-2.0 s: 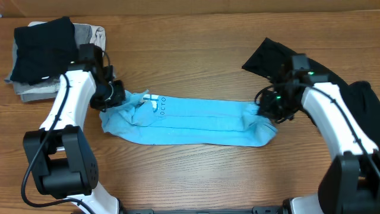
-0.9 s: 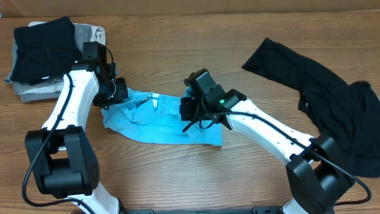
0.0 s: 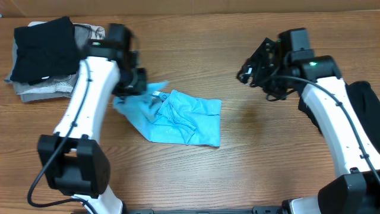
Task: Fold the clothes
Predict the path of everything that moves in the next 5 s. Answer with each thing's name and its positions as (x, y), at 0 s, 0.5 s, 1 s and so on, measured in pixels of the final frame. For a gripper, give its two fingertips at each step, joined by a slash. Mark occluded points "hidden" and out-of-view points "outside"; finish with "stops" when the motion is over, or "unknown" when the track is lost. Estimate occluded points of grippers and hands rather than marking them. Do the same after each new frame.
light blue printed T-shirt: (173, 118) (186, 121) (186, 118) (186, 118) (186, 118) (186, 118) (188, 120) (194, 125) stops
robot's left gripper: (143, 93)/(143, 92) (186, 104)/(201, 107) (167, 75)/(197, 76) (121, 52)/(153, 45) (117, 50)/(150, 44) (116, 50)/(149, 44) (114, 50)/(147, 44) (114, 49)/(147, 44) (115, 49)/(148, 45) (133, 79)/(163, 78) (156, 111)/(184, 116)
robot's right gripper: (240, 77)/(265, 88) (263, 76)/(287, 89) (262, 76)/(286, 88) (192, 102)/(214, 90) (181, 103)/(194, 95) (180, 106)/(189, 100) (199, 118)/(199, 118) (209, 143)/(222, 140) (203, 123)/(219, 120) (224, 90)/(246, 97) (243, 84)/(267, 96)

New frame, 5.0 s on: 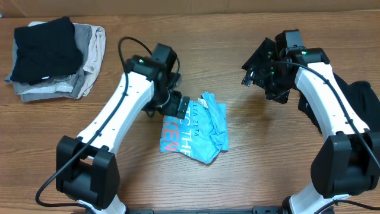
light blue printed T-shirt: (195, 127) (194, 125) (193, 124) (190, 118) (185, 108) (184, 108) (183, 108) (183, 108) (181, 108) (168, 87) (147, 52)
robot's left gripper: (156, 111)/(184, 116) (169, 132)/(194, 139) (164, 126)/(189, 134) (151, 107)/(177, 114) (127, 85)/(154, 89) (155, 75)/(181, 87) (182, 96)/(206, 114) (190, 103)/(213, 120) (186, 113)/(207, 131) (191, 119)/(192, 120) (165, 66)/(167, 67)
robot's right gripper: (243, 84)/(267, 96) (243, 85)/(268, 96) (244, 85)/(269, 95) (245, 85)/(270, 95) (246, 85)/(271, 95) (276, 81)/(299, 97) (289, 82)/(312, 99) (290, 84)/(313, 100) (294, 84)/(317, 101) stops

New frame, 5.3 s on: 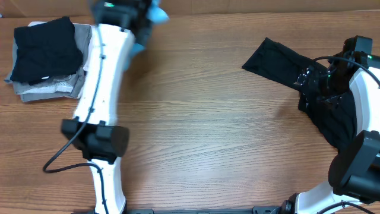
light blue printed T-shirt: (134, 31) (58, 17) (15, 24) (23, 39) (40, 45) (43, 42) stops
robot's left gripper: (125, 28)/(128, 29) (46, 20)/(49, 20) outside (23, 49)/(25, 48) (55, 33)/(77, 29) (58, 27)/(86, 22) (35, 9)/(72, 3) (47, 25)/(81, 17) stops
robot's right gripper: (295, 83)/(317, 100) (293, 81)/(315, 98) (293, 81)/(314, 98) (292, 82)/(313, 100) (291, 83)/(313, 100) (291, 83)/(313, 100) (301, 67)/(326, 83) (328, 55)/(362, 68) (331, 67)/(369, 80) (328, 67)/(365, 78) (286, 57)/(324, 54)

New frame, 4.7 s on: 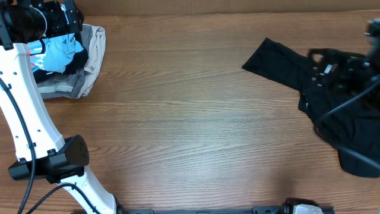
robot's left gripper: (47, 25)/(81, 17) (48, 25)/(82, 17) (48, 25)/(82, 17) (48, 25)/(82, 17) (48, 25)/(82, 17) (48, 26)/(82, 16) (48, 26)/(82, 16) (48, 26)/(82, 16) (53, 24)/(87, 16) (72, 60)/(110, 56) (68, 94)/(108, 92)
robot's right gripper: (308, 52)/(346, 56) (279, 72)/(314, 69) (274, 100)/(307, 93) (272, 115)/(302, 110) (271, 119)/(300, 116) (269, 122)/(296, 119) stops

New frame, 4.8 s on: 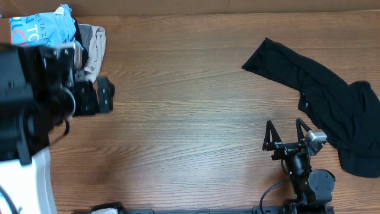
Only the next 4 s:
robot's left gripper: (74, 92)/(112, 88) (70, 93)/(109, 91) (91, 110)/(124, 111) (93, 123)/(122, 119) (98, 128)/(127, 124) stops

